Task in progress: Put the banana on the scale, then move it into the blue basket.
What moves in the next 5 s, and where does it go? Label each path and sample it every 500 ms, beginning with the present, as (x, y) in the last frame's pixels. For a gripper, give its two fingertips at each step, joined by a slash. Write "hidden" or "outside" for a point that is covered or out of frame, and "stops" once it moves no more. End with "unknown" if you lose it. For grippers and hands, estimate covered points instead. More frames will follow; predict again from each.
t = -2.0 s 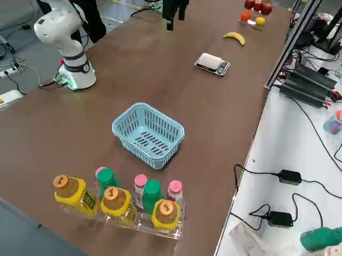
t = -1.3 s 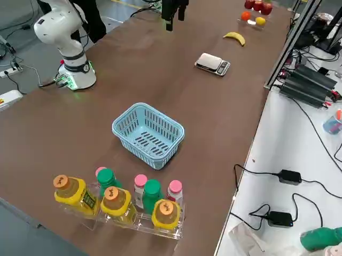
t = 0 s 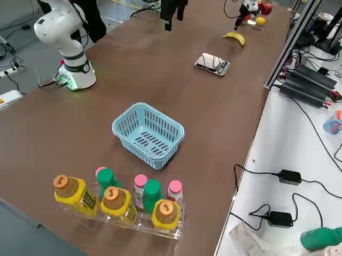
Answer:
yellow banana: (235, 37) (235, 37) (235, 36) (235, 33) (226, 36) (218, 44) (213, 55) (211, 58) stops
left gripper: (168, 30)/(180, 20) (168, 30)/(180, 20) (168, 30)/(180, 20) (168, 30)/(180, 20) (168, 30)/(180, 20) (169, 30)/(181, 20) (169, 30)/(181, 20) (169, 30)/(181, 20) (182, 31)/(191, 22) (197, 32)/(204, 24) (212, 33)/(216, 26)
right gripper: (235, 30)/(239, 25) (235, 35)/(238, 30) (235, 39)/(237, 34) (234, 35)/(236, 30) (225, 38)/(227, 33) (217, 46)/(219, 41) (211, 57)/(213, 52) (209, 60)/(211, 54) outside outside outside

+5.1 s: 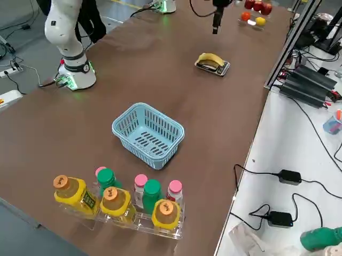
yellow banana: (211, 58) (211, 58) (211, 58) (211, 58) (213, 58) (206, 63) (187, 77) (168, 90) (154, 106) (146, 120) (146, 125)
left gripper: (215, 34)/(219, 26) (213, 42)/(217, 35) (212, 51)/(215, 44) (212, 55)/(214, 49) (212, 58)/(214, 53) (206, 66)/(207, 61) (188, 79)/(190, 74) (170, 92)/(173, 87) (156, 108)/(160, 102) (151, 118)/(155, 111) (168, 98)/(173, 90)

